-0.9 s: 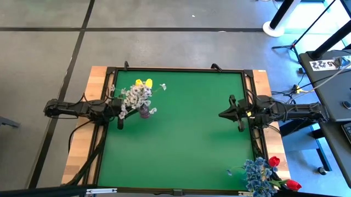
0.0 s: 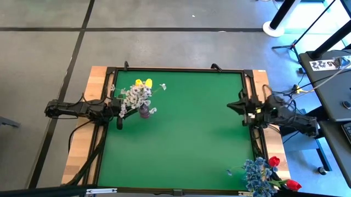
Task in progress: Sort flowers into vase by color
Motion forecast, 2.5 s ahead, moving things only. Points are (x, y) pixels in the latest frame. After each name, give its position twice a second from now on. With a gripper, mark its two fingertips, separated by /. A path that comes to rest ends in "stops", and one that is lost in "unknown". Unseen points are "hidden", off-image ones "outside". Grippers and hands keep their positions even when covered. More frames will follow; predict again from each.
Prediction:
robot's right gripper: (228, 105)/(228, 105) (220, 108)/(220, 108) stops

